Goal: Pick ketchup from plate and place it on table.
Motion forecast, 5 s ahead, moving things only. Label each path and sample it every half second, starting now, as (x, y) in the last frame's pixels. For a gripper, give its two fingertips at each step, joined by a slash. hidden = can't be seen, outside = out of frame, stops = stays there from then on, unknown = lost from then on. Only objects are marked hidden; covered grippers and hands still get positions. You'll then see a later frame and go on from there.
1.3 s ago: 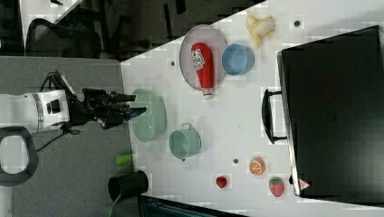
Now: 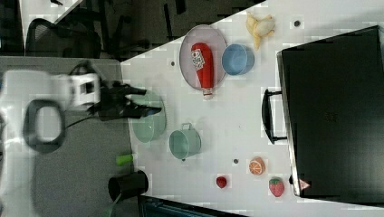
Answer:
red ketchup bottle: (203, 67) (203, 67) (203, 67) (202, 66) (200, 66) (196, 67) (184, 70) (148, 79) (160, 95) (198, 115) (222, 128)
robot gripper: (147, 92)/(161, 110) (181, 85)/(189, 92) (200, 70)/(206, 70) (205, 69)/(211, 69) (205, 69)/(212, 69) (200, 70)/(207, 70) (188, 73)/(195, 74) (154, 84)/(162, 83) (165, 100)/(173, 100) (202, 120)/(209, 121) (209, 128)/(218, 132)

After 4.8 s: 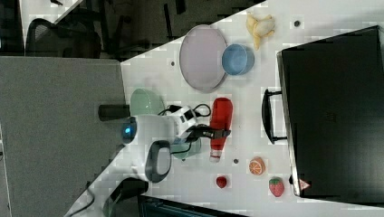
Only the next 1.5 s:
red ketchup bottle: (220, 126) (225, 130) (229, 133) (232, 134)
robot gripper: (224, 131)/(230, 133) (188, 124)/(198, 131) (152, 117)/(166, 129) (132, 113)/(148, 128)

